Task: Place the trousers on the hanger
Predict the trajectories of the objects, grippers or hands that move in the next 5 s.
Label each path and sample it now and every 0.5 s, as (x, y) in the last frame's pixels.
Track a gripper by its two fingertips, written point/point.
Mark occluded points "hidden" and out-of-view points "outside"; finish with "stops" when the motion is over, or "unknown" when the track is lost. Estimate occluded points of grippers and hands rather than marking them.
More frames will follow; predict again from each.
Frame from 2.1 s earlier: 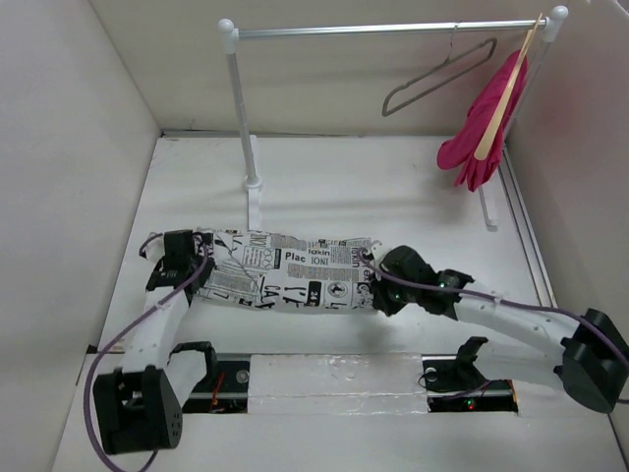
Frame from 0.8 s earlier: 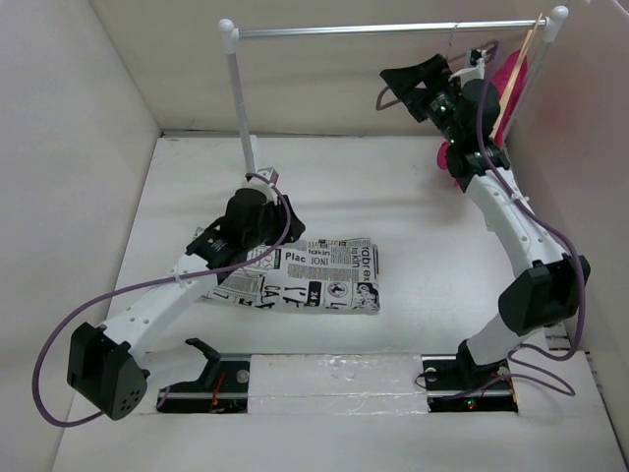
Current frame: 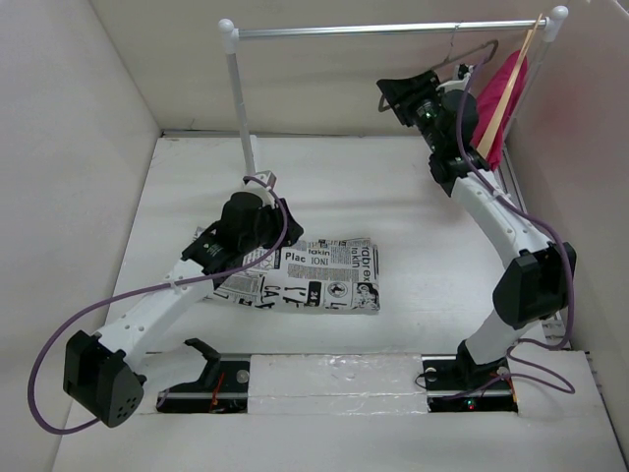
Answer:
grey wire hanger: (439, 73) (435, 73) (450, 70) (451, 82) (437, 116) (409, 170) (397, 192) (384, 227) (381, 260) (374, 274) (371, 275)
robot's left gripper: (290, 230)/(302, 229) (291, 233)/(303, 233) (291, 230)/(304, 229) (295, 199)/(313, 198) (315, 154)/(335, 153) (378, 194)/(396, 194) (391, 203)/(405, 204) (387, 229)/(390, 229) (377, 269)/(380, 269) (371, 282)/(373, 281) (369, 282)/(371, 281)
robot's right gripper: (380, 81)/(385, 89) (385, 82)/(386, 84) (393, 88)/(395, 90) (396, 111)/(398, 111) (394, 165)/(396, 165) (383, 239)/(385, 237) (382, 253)/(384, 251) (385, 275)/(400, 265) (401, 279)/(401, 279) (386, 277)/(388, 277) (367, 275)/(376, 272)

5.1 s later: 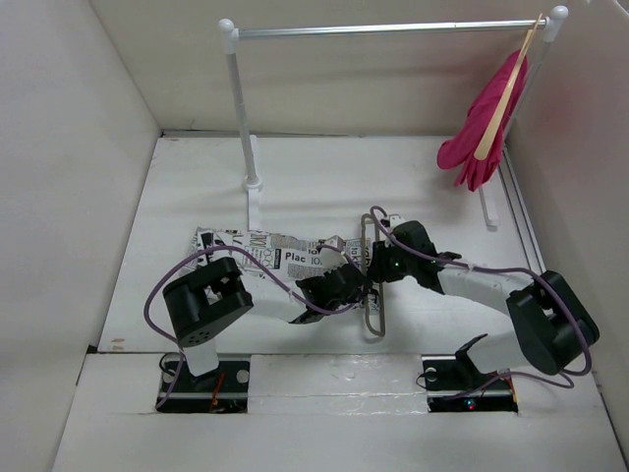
newspaper-print trousers: (284, 271) (304, 269) (325, 267) (336, 265) (335, 265) (335, 265) (338, 268) (342, 268) (344, 259) (342, 245) (356, 211)
grey wire hanger: (371, 275) (358, 276) (344, 277) (336, 274) (334, 265) (338, 257) (346, 260) (349, 260) (349, 246) (346, 225) (359, 184)
robot's left gripper: (369, 282)/(371, 281) (364, 281)/(367, 280) (340, 282)/(343, 281) (329, 280)/(332, 280) (331, 274)/(335, 273) (335, 247)/(339, 246) (346, 258)/(349, 257) (350, 257)/(353, 256) (351, 255)/(355, 254) (344, 227)/(359, 221) (332, 186)/(354, 178)
robot's right gripper: (367, 275)/(374, 273) (371, 267)/(371, 267) (422, 246)/(422, 246) (428, 253)/(428, 253) (425, 260)/(426, 260) (406, 260)/(422, 253) (355, 292)/(366, 285) (330, 288)/(343, 285) (330, 285)/(335, 284) (336, 274)/(340, 273) (338, 243)/(341, 242)

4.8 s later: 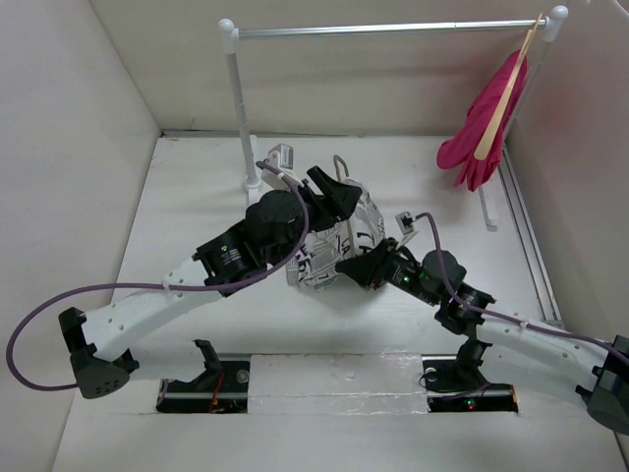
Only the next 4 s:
newspaper-print trousers: (337, 239) (391, 157) (407, 133) (420, 113) (437, 108) (441, 108) stops
grey wire hanger: (345, 214) (387, 125) (410, 87) (430, 64) (453, 62) (460, 68) (454, 72) stops
robot's left gripper: (337, 196)/(359, 188) (296, 159)/(318, 149) (293, 198)/(316, 191) (288, 206)/(310, 199) (289, 219)/(310, 214) (295, 227)/(319, 223) (304, 224)/(338, 218) (302, 224)/(338, 216) (274, 256)/(304, 244)
robot's right gripper: (337, 260)/(340, 259) (357, 182)/(358, 182) (378, 111)/(379, 114) (388, 87)/(389, 90) (414, 71)/(414, 75) (423, 71)/(423, 77) (445, 75)/(453, 88) (438, 144)/(463, 135) (413, 268)/(438, 252)

